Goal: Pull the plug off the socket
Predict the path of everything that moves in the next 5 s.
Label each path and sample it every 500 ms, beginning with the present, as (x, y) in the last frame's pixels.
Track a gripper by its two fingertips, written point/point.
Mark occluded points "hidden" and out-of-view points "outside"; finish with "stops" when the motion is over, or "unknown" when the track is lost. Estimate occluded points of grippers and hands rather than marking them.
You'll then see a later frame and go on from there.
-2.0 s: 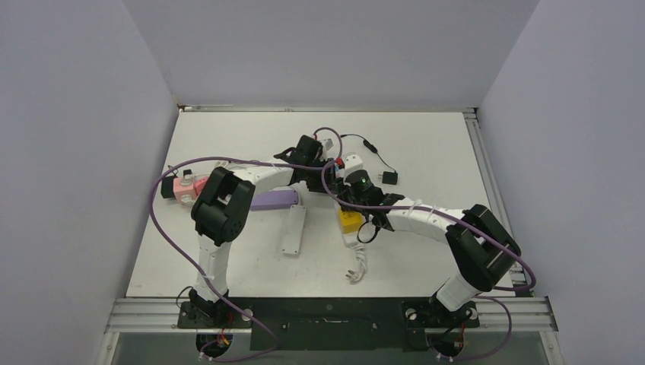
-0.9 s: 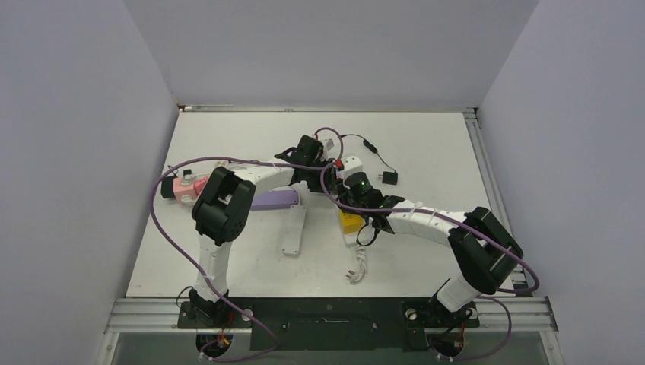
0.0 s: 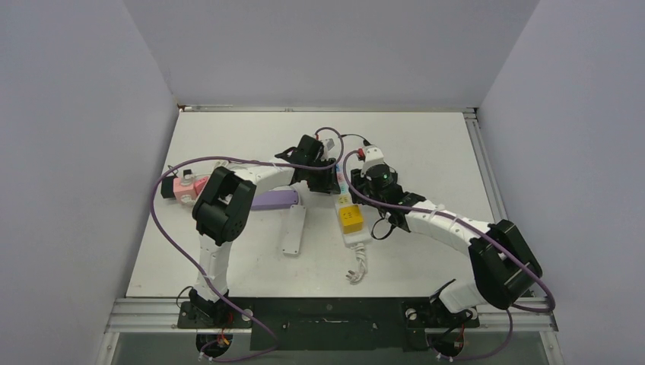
robot's left gripper: (332, 192)/(340, 192) (319, 191)/(339, 193) (322, 190)/(342, 191) (322, 190)/(342, 191) (323, 198)/(342, 198) (324, 199)/(342, 198) (325, 200)/(340, 200) (326, 203)/(339, 202) (333, 203)/(344, 203) (337, 204)/(344, 203) (339, 202)/(345, 201)
robot's right gripper: (351, 188)/(357, 187) (383, 179)/(389, 180) (378, 185)/(384, 186) (379, 185)/(395, 189) (374, 179)/(400, 182) (338, 213)/(363, 206) (337, 219)/(363, 211) (339, 218)/(356, 212) (339, 218)/(355, 212) (339, 217)/(356, 211) (344, 214)/(361, 209)

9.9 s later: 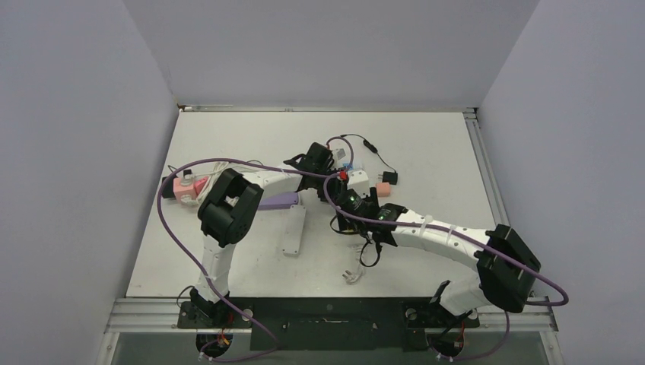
yellow cube plug: (356, 220) hidden (356, 218) (364, 206) (398, 194) (407, 196) (410, 198) (418, 200) (421, 198) (422, 198) hidden
slim white power strip: (293, 230) (293, 230) (293, 230) (293, 230) (293, 230) (293, 230) (293, 230) (293, 230) (293, 230) (321, 220) (330, 214)
robot's left gripper: (345, 204)/(351, 204) (345, 204)/(351, 204) (345, 204)/(351, 204) (344, 204)/(352, 204) (315, 182)/(336, 183) (250, 154)/(273, 148) (253, 178)/(276, 171) (266, 201)/(290, 199) (277, 220)/(301, 222) (310, 222)/(333, 228) (308, 192)/(331, 194)
robot's right gripper: (344, 218)/(361, 214) (342, 218)/(360, 214) (346, 213)/(363, 211) (347, 204)/(364, 202) (402, 180)/(419, 184) (402, 186)/(416, 191) (403, 185)/(422, 192) (407, 182)/(430, 191) (409, 173)/(434, 180) (408, 174)/(433, 181) (381, 178)/(405, 178)

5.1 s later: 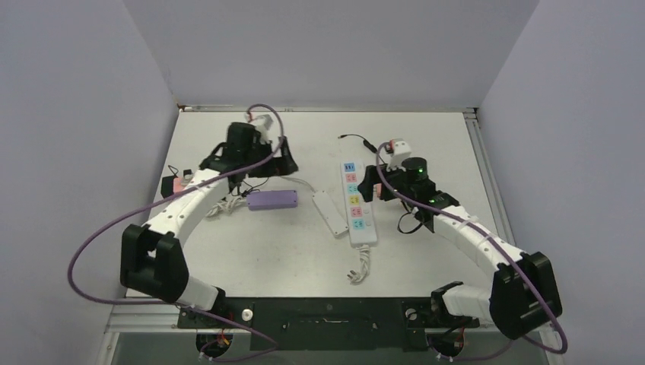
purple power strip: (272, 200) (272, 200) (272, 201) (282, 213) (333, 224) (358, 241) (364, 228) (365, 227) (365, 228) (364, 231) (362, 234)
pink cube socket: (190, 188) (190, 188) (191, 188) (198, 189) (243, 194) (270, 202) (274, 205) (275, 204) (276, 207) (274, 216) (273, 221)
large black adapter: (167, 187) hidden hidden hidden (221, 199) (248, 208) (252, 210) (252, 209) (252, 210) (251, 216) (250, 218)
coiled white cable: (222, 192) (222, 192) (219, 192) (226, 189) (270, 188) (299, 194) (302, 196) (305, 198) (307, 205) (305, 217) (302, 226)
robot's left gripper: (276, 171)/(300, 169) (206, 171)/(229, 159) (203, 170)/(225, 157) (203, 170)/(225, 157) (210, 171)/(233, 159) (218, 173)/(241, 162) (223, 194)/(244, 182) (223, 195)/(244, 182) (223, 195)/(244, 182) (233, 198)/(253, 186) (232, 196)/(253, 185)
robot's right gripper: (357, 188)/(380, 182) (282, 197)/(298, 183) (247, 208)/(260, 190) (261, 212)/(268, 202) (309, 218)/(319, 209) (337, 230)/(349, 223) (316, 201)/(339, 189) (297, 192)/(309, 186) (308, 213)/(310, 213) (296, 228)/(317, 218) (274, 215)/(284, 198)

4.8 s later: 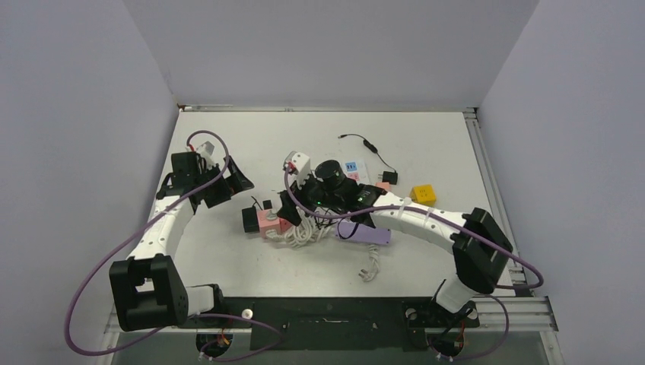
white power strip with coloured sockets: (363, 203) (363, 203) (363, 203) (372, 203) (382, 203) stops
small pink plug: (383, 190) (383, 190) (383, 190) (394, 190) (406, 191) stops
purple power strip: (364, 233) (358, 236) (354, 238) (358, 247) (361, 256) stops
pink cube socket: (273, 222) (271, 220) (273, 217) (291, 206) (308, 196) stops
large black adapter: (250, 220) (249, 215) (254, 206) (278, 191) (301, 177) stops
coiled white cable: (303, 225) (300, 228) (299, 230) (307, 228) (315, 227) (315, 226) stops
small black adapter with cord: (389, 177) (389, 177) (389, 177) (398, 175) (407, 173) stops
robot's left gripper: (232, 196)/(253, 185) (232, 195)/(252, 184) (231, 193)/(253, 182) (270, 190)/(288, 184) (293, 188)/(303, 184) (295, 191)/(302, 188) (298, 188)/(301, 186) (299, 187)/(302, 186) (300, 186)/(303, 185) stops
robot's right gripper: (277, 214)/(289, 197) (272, 221)/(277, 206) (277, 212)/(278, 211) (309, 197)/(311, 196) (313, 197)/(315, 196) (311, 202)/(321, 196) (304, 195)/(314, 189) (307, 197)/(313, 194) (310, 195)/(314, 193) (313, 192)/(316, 190) (314, 192)/(317, 190)

